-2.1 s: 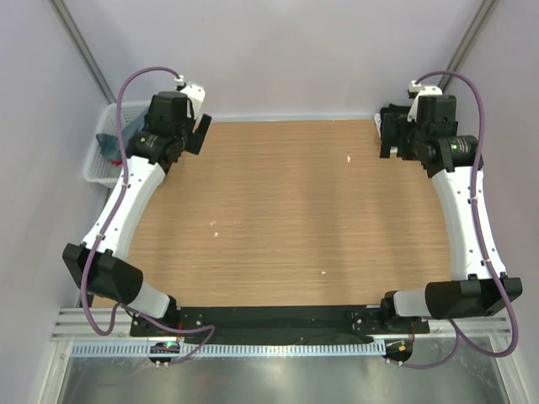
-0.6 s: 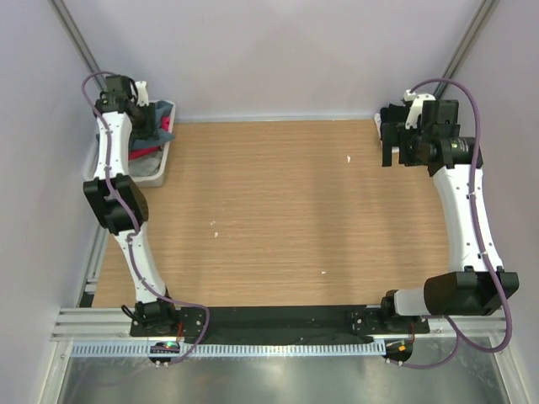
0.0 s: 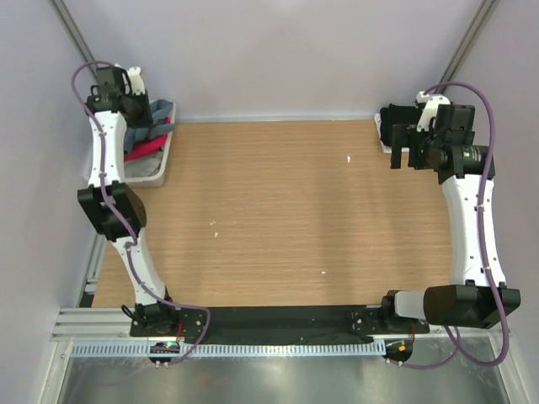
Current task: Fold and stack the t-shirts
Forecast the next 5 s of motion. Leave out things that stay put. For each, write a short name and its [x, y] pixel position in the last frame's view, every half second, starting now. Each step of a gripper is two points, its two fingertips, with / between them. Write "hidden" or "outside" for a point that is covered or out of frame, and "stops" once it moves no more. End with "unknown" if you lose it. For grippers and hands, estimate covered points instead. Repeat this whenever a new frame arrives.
blue-grey t-shirt: [138, 129] [180, 105] [215, 160] [250, 216] [251, 218] [251, 218] [251, 218] [254, 214] [274, 212] [299, 258] [292, 292]
robot's left gripper: [155, 124]/[156, 124] [179, 42]/[179, 42] [197, 53]/[214, 63] [191, 140]/[212, 143] [201, 173]/[219, 173] [233, 156]/[251, 166] [236, 183]/[252, 197] [241, 197]/[241, 197] [277, 165]/[278, 166] [274, 192]/[279, 211] [239, 203]/[249, 227]
robot's right gripper: [393, 159]/[428, 157] [396, 156]/[431, 154] [400, 156]/[436, 155] [368, 192]/[392, 192] [361, 164]/[382, 166] [360, 179]/[382, 180] [361, 185]/[384, 185] [364, 192]/[387, 191] [368, 186]/[393, 184] [366, 181]/[390, 179] [354, 218]/[371, 205]

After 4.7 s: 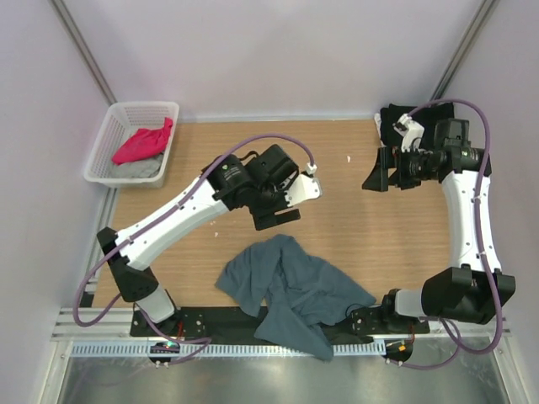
blue-grey t-shirt: [292, 292] [292, 292] [292, 292] [290, 280] [277, 226] [275, 230] [275, 230] [275, 230] [275, 230] [275, 226] [277, 210]
robot's left gripper: [262, 193]/[270, 220] [240, 217]/[248, 240] [256, 230]/[264, 249] [264, 233]/[265, 233] [248, 178]/[249, 179] [225, 185]/[241, 200] [213, 200]/[232, 215] [208, 192]/[231, 208] [201, 190]/[225, 204] stops
robot's right gripper: [363, 186]/[385, 182] [355, 217]/[372, 204] [355, 205]/[372, 193] [355, 203]/[372, 192] [357, 204]/[376, 193] [336, 228]/[348, 206] [317, 263]/[318, 236] [308, 272]/[306, 247] [305, 277]/[302, 258] [307, 264]/[307, 262] [312, 191]/[312, 190]

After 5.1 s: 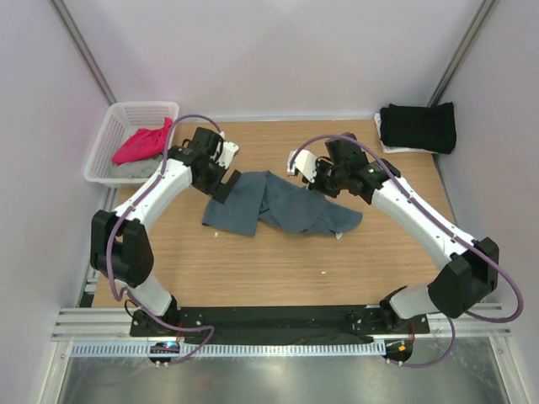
robot's left gripper: [199, 185]/[224, 200] [203, 184]/[226, 199] [209, 189]/[231, 205] [212, 195]/[233, 211] [213, 193]/[233, 209] [209, 190]/[230, 207] [208, 193]/[228, 210] [208, 194]/[228, 211] [207, 195]/[228, 212] [206, 201]/[226, 217] [233, 219]/[247, 239]
robot's right gripper: [315, 186]/[315, 186] [322, 175]/[323, 175] [333, 176]/[349, 167] [330, 202]/[341, 204] [327, 210]/[338, 212] [327, 213]/[336, 216] [327, 213]/[335, 215] [324, 213]/[332, 214] [320, 215]/[328, 215] [326, 215]/[327, 216] [327, 197]/[327, 197]

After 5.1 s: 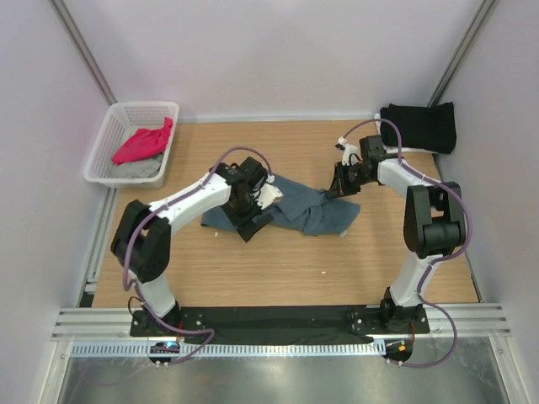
blue-grey t-shirt: [275, 206] [276, 206] [277, 206] [285, 203] [298, 174] [276, 165] [288, 207] stops
robot's left gripper: [235, 222]/[248, 240] [251, 223]/[260, 235] [251, 228]/[255, 234] [248, 221]/[248, 221] [226, 135]/[226, 135] [204, 126]/[205, 126] [224, 175]/[224, 175] [225, 188]/[225, 188] [216, 186]/[216, 187] stops
robot's right gripper: [327, 197]/[328, 197] [327, 197]/[328, 197] [328, 198]/[328, 198] [335, 182]/[335, 182] [380, 109]/[380, 109] [390, 103]/[390, 103] [354, 181]/[362, 185] [324, 147]/[331, 146] [305, 191]/[310, 190] [289, 169]/[295, 165] [286, 169]/[287, 168]

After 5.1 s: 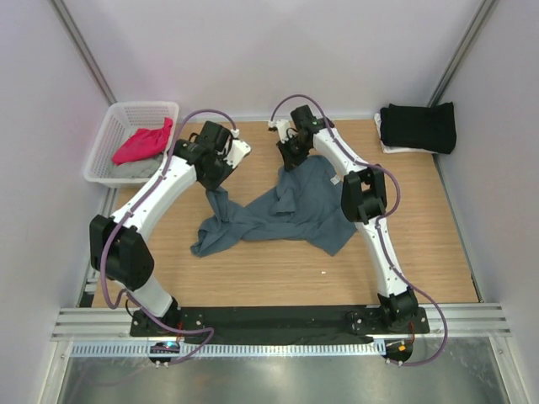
robot's left gripper: [213, 186]/[213, 186] [219, 180]/[220, 180] [222, 179]/[222, 179] [222, 180]/[222, 180] [224, 179]/[224, 179] [226, 177]/[226, 177] stops
robot's right gripper: [287, 170]/[287, 170] [298, 171]/[301, 168] [288, 174]/[296, 166] [288, 179]/[296, 172] [293, 179]/[295, 177] [304, 174]/[304, 173] [329, 197]/[330, 197] [318, 182]/[325, 174] [301, 196]/[304, 191] [300, 197]/[302, 193] [298, 199]/[301, 195]

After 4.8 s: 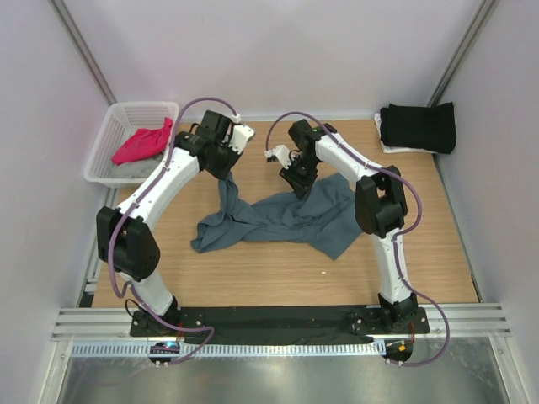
blue-grey t-shirt: [288, 217] [288, 217] [288, 217] [288, 217] [288, 217] [288, 217] [288, 217] [280, 209] [289, 177] [297, 172] [306, 200]
robot's left gripper: [226, 175]/[226, 175] [224, 174]/[224, 174] [224, 174]/[224, 174] [224, 174]/[224, 174] [224, 174]/[224, 174] [224, 174]/[225, 174] [224, 174]/[224, 174] [216, 153]/[216, 153] [204, 115]/[204, 115] [185, 108]/[185, 109] [192, 157]/[192, 157]
robot's right gripper: [298, 198]/[301, 194] [298, 197]/[300, 194] [297, 198]/[299, 195] [296, 200]/[298, 197] [297, 201]/[299, 197] [298, 202]/[300, 198] [302, 195]/[302, 195] [321, 147]/[321, 147] [348, 115]/[348, 115] [435, 99]/[435, 99] [438, 131]/[439, 130]

